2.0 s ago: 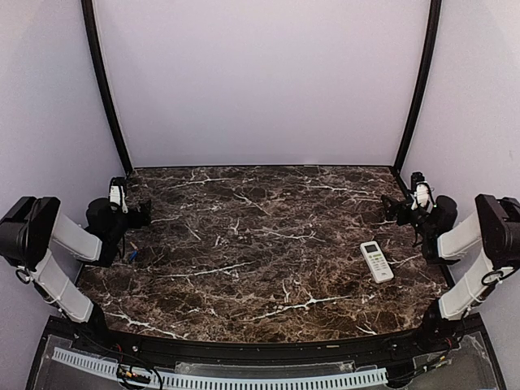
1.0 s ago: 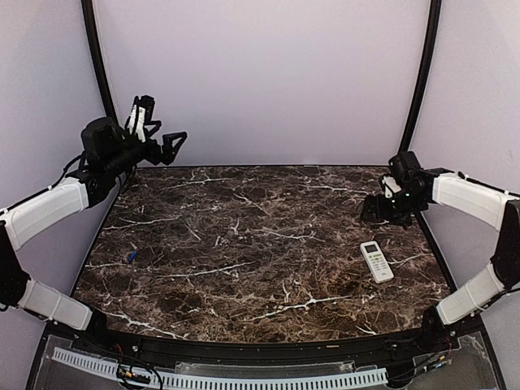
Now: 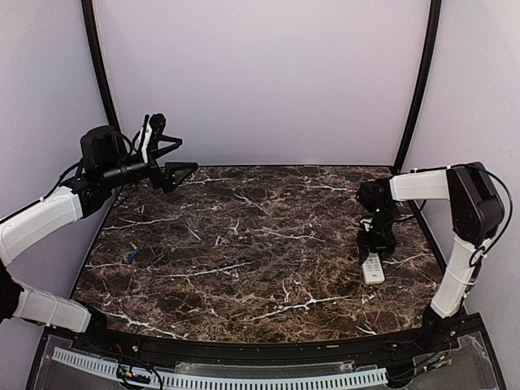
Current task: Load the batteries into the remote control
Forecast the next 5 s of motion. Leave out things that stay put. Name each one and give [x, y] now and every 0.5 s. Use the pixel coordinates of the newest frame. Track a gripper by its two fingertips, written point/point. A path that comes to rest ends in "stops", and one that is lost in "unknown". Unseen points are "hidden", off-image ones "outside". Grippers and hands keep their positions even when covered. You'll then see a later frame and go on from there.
white remote control: [371, 263] [326, 262] [280, 263] [264, 274] [261, 279] [267, 266] [267, 244] [266, 243] [266, 242] [263, 235] [259, 227]
white battery cover: hidden hidden hidden hidden hidden hidden [292, 236] [291, 233] [290, 231] [287, 225] [281, 219]
robot's left gripper: [182, 142]/[197, 167] [191, 148]/[203, 176] [243, 227]/[234, 267] [246, 256]/[238, 275] [244, 264]/[240, 272] [245, 260]/[244, 265] [244, 250]/[244, 256] [245, 252]/[244, 257] [245, 254]/[245, 259] [246, 223]/[248, 262] [241, 209]/[250, 247]
robot's right gripper: [361, 263]/[377, 262] [332, 259]/[346, 257] [268, 268]/[277, 261] [254, 281]/[263, 273] [252, 286]/[260, 277] [259, 267]/[269, 248] [287, 256]/[290, 223] [277, 253]/[277, 241] [276, 252]/[276, 247] [274, 246]/[274, 242] [260, 232]/[262, 231]

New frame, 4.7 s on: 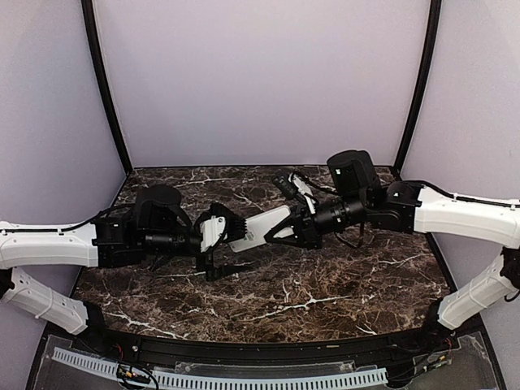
white remote control: [261, 228] [257, 226] [253, 223] [251, 226] [250, 230] [249, 231] [249, 231] [250, 232] stops
white battery cover: [284, 220] [279, 218] [275, 215] [274, 219] [272, 223] [273, 224] [273, 224] [273, 225] stops
robot's left gripper: [245, 220]/[250, 265] [240, 207]/[249, 242] [242, 213]/[248, 238] [242, 223]/[247, 248] [240, 222]/[245, 247] [241, 221]/[247, 245] [240, 223]/[246, 247] stops
robot's right gripper: [267, 238]/[268, 235] [255, 232]/[257, 231] [254, 231]/[257, 229] [258, 221]/[271, 211] [261, 221]/[265, 218] [281, 216]/[286, 212] [284, 216]/[289, 212] [278, 222]/[283, 220] [276, 224]/[278, 223] stops

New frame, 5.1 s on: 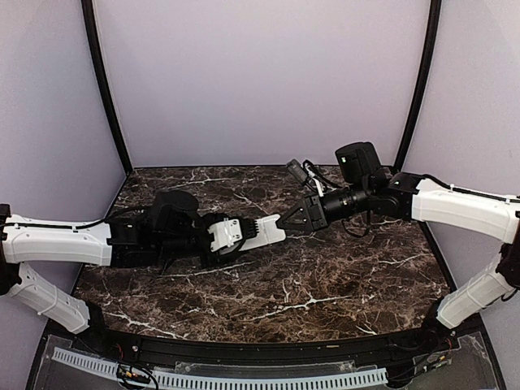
white remote control: [253, 234] [254, 235] [256, 236] [255, 238] [254, 242] [252, 247] [254, 250] [254, 252] [252, 254] [249, 261] [251, 247]
white battery cover: [275, 228] [276, 229] [278, 232] [277, 234] [276, 238] [275, 245] [276, 247] [276, 249] [274, 251] [270, 258] [273, 243]
robot's left gripper: [241, 226]/[246, 250] [242, 227]/[247, 251] [244, 229]/[249, 252] [245, 230]/[249, 253] [242, 231]/[246, 254] [239, 241]/[243, 262] [242, 244]/[247, 264] [240, 247]/[245, 266] [241, 247]/[246, 267] [237, 257]/[241, 276] [241, 237]/[245, 258]
robot's right gripper: [277, 225]/[279, 225] [277, 227]/[280, 226] [279, 229]/[282, 228] [281, 230]/[283, 230] [282, 232]/[283, 232] [289, 238]/[292, 237] [271, 248]/[286, 246] [267, 248]/[279, 246] [270, 250]/[281, 248] [278, 258]/[293, 255] [279, 238]/[286, 234]

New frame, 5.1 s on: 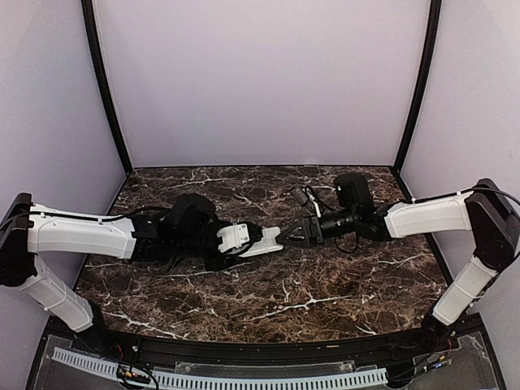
white remote control: [252, 243] [258, 241] [266, 240] [261, 240] [255, 241] [255, 241] [255, 241] [251, 243] [246, 249] [247, 252] [248, 254]
white battery cover: [274, 239] [280, 236] [289, 236] [284, 235] [278, 234] [277, 234] [276, 234] [276, 236] [279, 235] hidden [346, 249]
robot's left gripper: [241, 238]/[246, 259] [244, 236]/[248, 257] [253, 230]/[257, 253] [242, 234]/[245, 255] [240, 234]/[244, 256] [240, 234]/[244, 256] [240, 234]/[244, 256] [239, 237]/[243, 258] [237, 244]/[241, 265] stops
robot's right gripper: [277, 241]/[282, 238] [270, 241]/[271, 240] [285, 238]/[285, 238] [301, 235]/[303, 234] [292, 240]/[293, 240] [286, 242]/[286, 242] [280, 239]/[280, 239] [278, 241]/[278, 241] [291, 219]/[292, 220] [346, 243]/[348, 242] [342, 250]/[351, 246]

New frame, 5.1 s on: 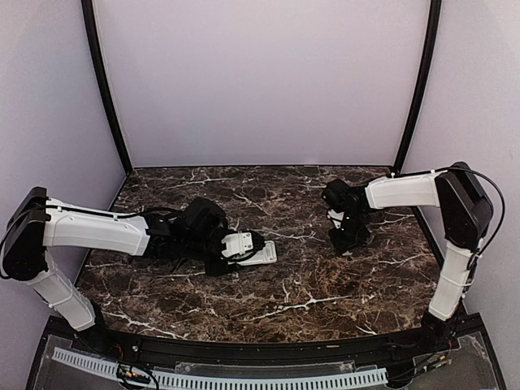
white remote control: [248, 254] [252, 259] [253, 259] [255, 263] [259, 278] [259, 291] stops
white battery cover: [346, 249] [329, 237] [347, 249] stops
robot's left gripper: [240, 248]/[242, 268] [243, 253]/[245, 273] [244, 253]/[246, 273] [244, 254]/[246, 274] [250, 279]/[250, 297] [251, 282]/[251, 305] [250, 244]/[257, 275] [140, 213]/[163, 204] [127, 252]/[145, 236] [126, 251]/[140, 238] [129, 248]/[140, 239]
robot's right gripper: [339, 252]/[349, 247] [329, 236]/[341, 232] [341, 254]/[355, 247] [319, 258]/[341, 248] [310, 244]/[332, 236] [310, 249]/[332, 242] [308, 248]/[330, 240] [306, 245]/[327, 238] [309, 252]/[329, 245] stops

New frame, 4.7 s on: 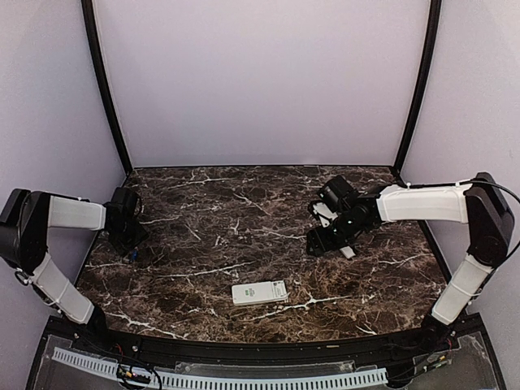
copper-coloured battery: hidden hidden hidden hidden hidden [206, 148] [226, 153] [231, 156] [236, 160] [245, 168] [263, 189]
robot's left gripper: [127, 249]/[141, 237] [130, 247]/[138, 241] [132, 246]/[135, 244] [134, 242]/[136, 240] [153, 179]/[155, 178] [206, 144]/[207, 144] [226, 152]/[227, 153] [232, 154]/[233, 156] [236, 161]/[236, 163] [236, 166]/[244, 184] [234, 189]/[237, 219]
robot's right gripper: [307, 252]/[328, 245] [309, 252]/[329, 245] [310, 246]/[330, 238] [313, 239]/[333, 231] [308, 217]/[325, 210] [264, 171]/[272, 160] [224, 174]/[227, 166] [224, 171]/[226, 168] [229, 177]/[230, 175] [239, 179]/[240, 177] [263, 203]/[263, 199]

